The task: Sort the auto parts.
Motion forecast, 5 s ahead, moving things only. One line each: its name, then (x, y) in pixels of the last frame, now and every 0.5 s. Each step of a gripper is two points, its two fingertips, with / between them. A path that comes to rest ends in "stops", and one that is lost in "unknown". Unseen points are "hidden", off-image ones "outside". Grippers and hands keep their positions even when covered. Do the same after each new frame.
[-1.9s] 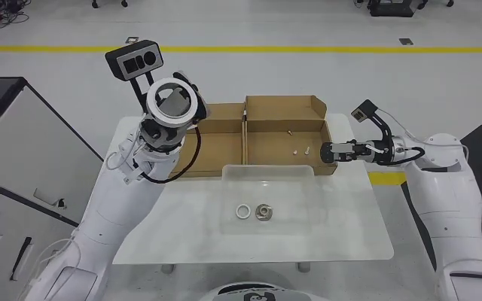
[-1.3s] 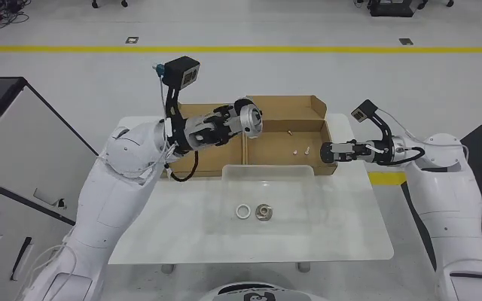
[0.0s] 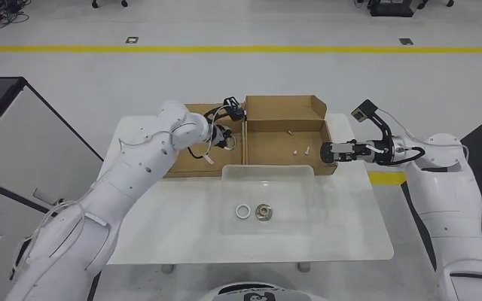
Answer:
white ring: (230, 142) (224, 145) (221, 149) (220, 148) (219, 147) (219, 147) (219, 147) (219, 147) hidden hidden (219, 147)
robot's left gripper: (227, 138)/(228, 139) (221, 140)/(221, 140) (218, 144)/(218, 145) (211, 133)/(223, 151) (213, 107)/(234, 136) (234, 110)/(249, 143) (233, 149)/(249, 190) (234, 159)/(250, 201) (251, 173)/(262, 216) (256, 173)/(266, 215) (256, 187)/(263, 218)

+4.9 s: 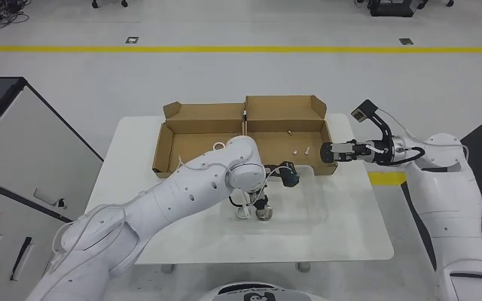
metal flange hub: (264, 212) (264, 212) (264, 212) (264, 212) (264, 212) (264, 212) (264, 212) (267, 209) (269, 202) (268, 199) (267, 181)
robot's left gripper: (256, 184)/(264, 216) (257, 193)/(263, 221) (259, 196)/(264, 223) (259, 197)/(264, 221) (259, 199)/(263, 221) (259, 199)/(263, 220) (259, 200)/(263, 219) (262, 205)/(263, 212) (266, 197)/(268, 204) (264, 193)/(265, 201) (268, 177)/(270, 184)

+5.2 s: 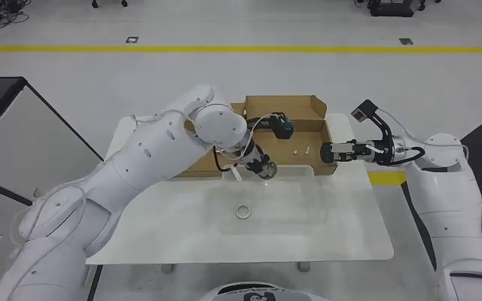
metal flange hub: (267, 170) (270, 154) (273, 153) (275, 151) (258, 144) (215, 122) (195, 115) (192, 116) (188, 118) (218, 126) (213, 120)
robot's left gripper: (262, 167)/(265, 173) (265, 154)/(267, 159) (275, 142)/(270, 150) (280, 147)/(273, 158) (265, 148)/(253, 160) (237, 134)/(216, 145) (194, 98)/(170, 107) (243, 120)/(226, 128) (232, 130)/(211, 142) (217, 120)/(194, 131) (234, 127)/(214, 137)

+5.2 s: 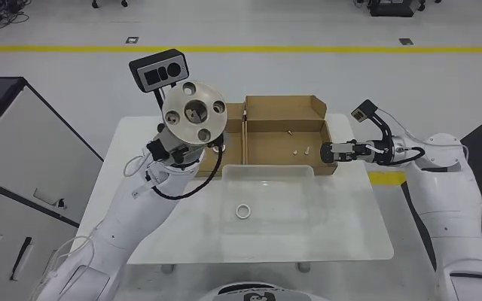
metal flange hub: (195, 113) (196, 113) (237, 118) (254, 122) (233, 126) (211, 130) (199, 133) (198, 136) (200, 144) (201, 150) (201, 152)
robot's left gripper: (214, 116)/(191, 126) (214, 116)/(191, 127) (274, 125)/(267, 133) (245, 118)/(246, 123) (207, 117)/(211, 122) (193, 131)/(198, 136) (194, 132)/(199, 137) (192, 136)/(198, 140) (195, 144)/(200, 147) (196, 150)/(201, 153) (192, 147)/(204, 154)

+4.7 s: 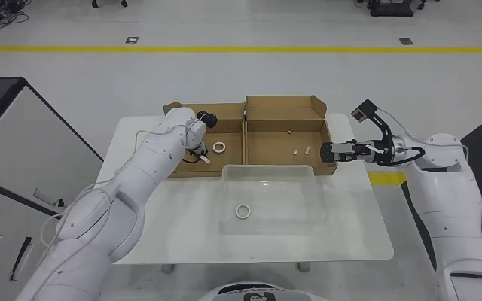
robot's left gripper: (195, 151)/(200, 154) (185, 138)/(210, 151) (195, 111)/(222, 136) (218, 147)/(234, 186) (223, 153)/(237, 194) (240, 168)/(248, 211) (239, 178)/(244, 210) (238, 189)/(240, 211) (237, 192)/(240, 212) (238, 195)/(241, 213) (240, 199)/(242, 213)

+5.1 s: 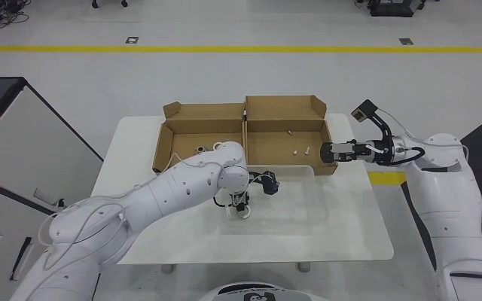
white ring: (243, 211) (244, 208) (252, 194) (256, 191) (253, 172) (248, 149) (240, 129) (219, 121) (188, 107) (165, 96) (218, 124)
robot's left gripper: (240, 200)/(242, 212) (242, 205)/(242, 206) (250, 188)/(250, 189) (251, 187)/(252, 188) (259, 163)/(259, 164) (257, 137)/(257, 138) (254, 124)/(253, 125) (253, 125)/(253, 126) (207, 101)/(205, 101) (191, 90)/(189, 90) (227, 117)/(226, 117)

